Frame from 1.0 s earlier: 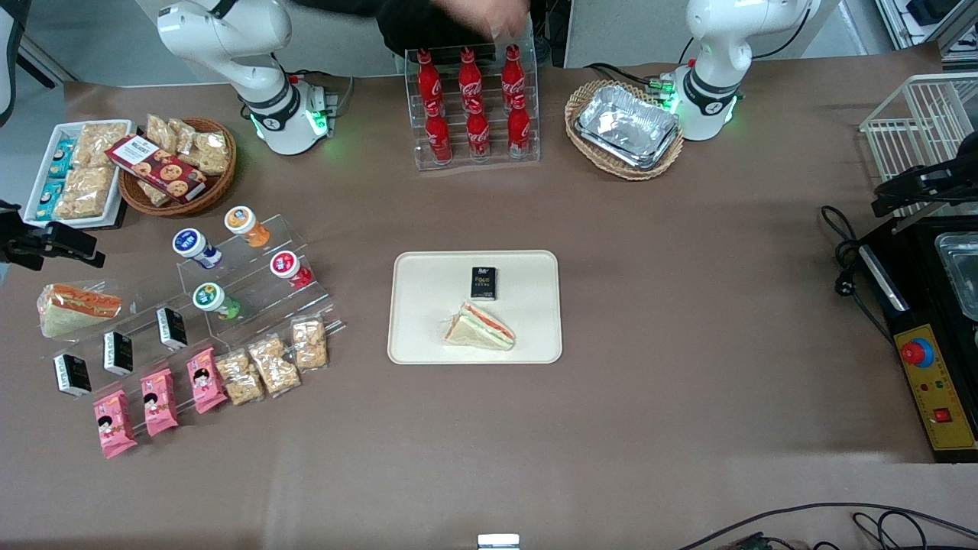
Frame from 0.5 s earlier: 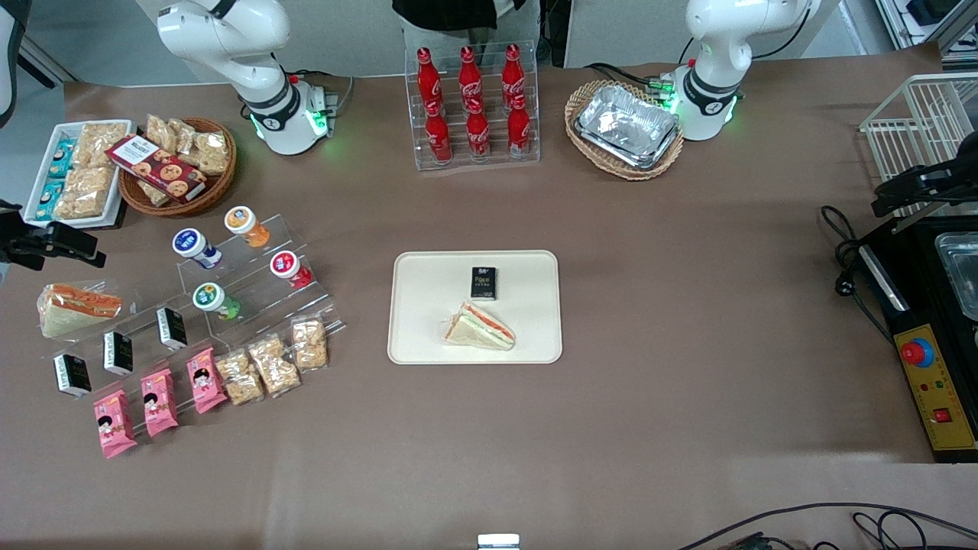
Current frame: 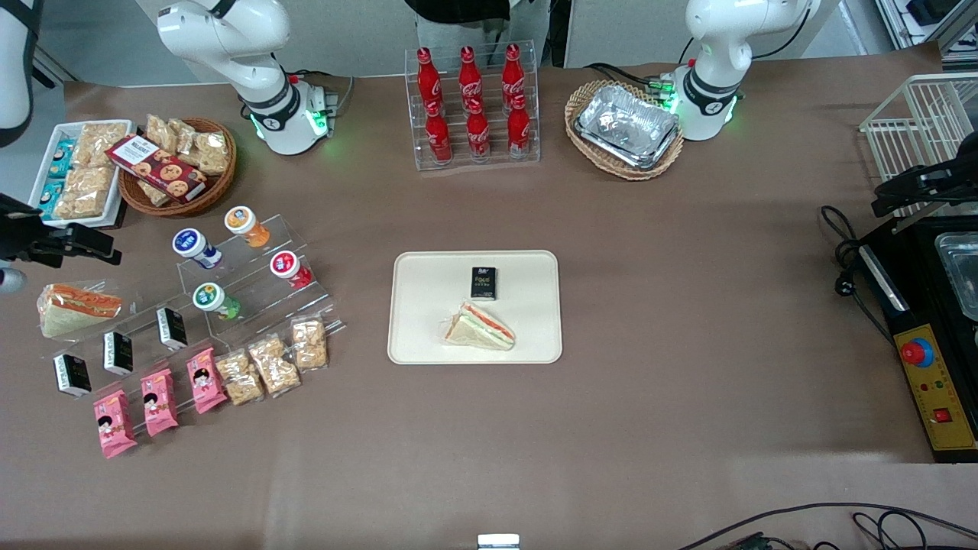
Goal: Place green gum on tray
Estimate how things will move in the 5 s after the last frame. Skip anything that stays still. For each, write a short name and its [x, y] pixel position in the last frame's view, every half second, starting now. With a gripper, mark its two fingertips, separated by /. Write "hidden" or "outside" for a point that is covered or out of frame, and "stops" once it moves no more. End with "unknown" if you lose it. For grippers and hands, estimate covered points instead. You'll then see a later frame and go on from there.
green gum bottle with white lid: [215, 299] [215, 299] [215, 299] [215, 299] [215, 299] [215, 299] [215, 299] [182, 290] [234, 262] [324, 270] [386, 290]
left gripper: [121, 258]/[113, 241] [155, 256]/[149, 239] [183, 263]/[179, 246] [210, 286]/[211, 269] [223, 301]/[229, 284] [224, 304]/[233, 286] [218, 305]/[230, 289] [185, 296]/[197, 275] [239, 267]/[248, 244] [332, 277]/[344, 252] [392, 296]/[405, 278]

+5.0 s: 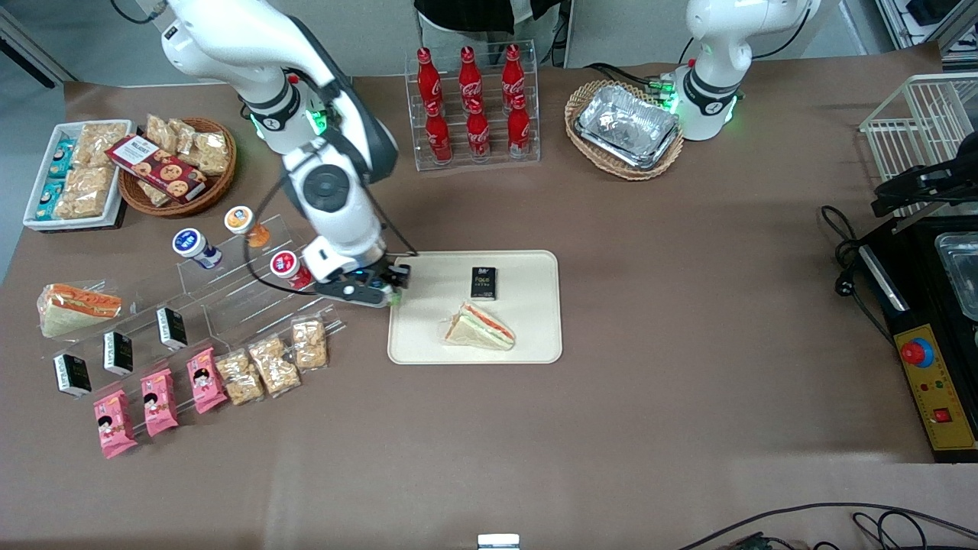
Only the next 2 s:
green gum bottle with white lid: [387, 290] [410, 292] stops
left gripper: [393, 296]/[406, 278] [415, 300]/[431, 283] [422, 302]/[441, 284] [348, 301]/[362, 283] [231, 299]/[234, 282]

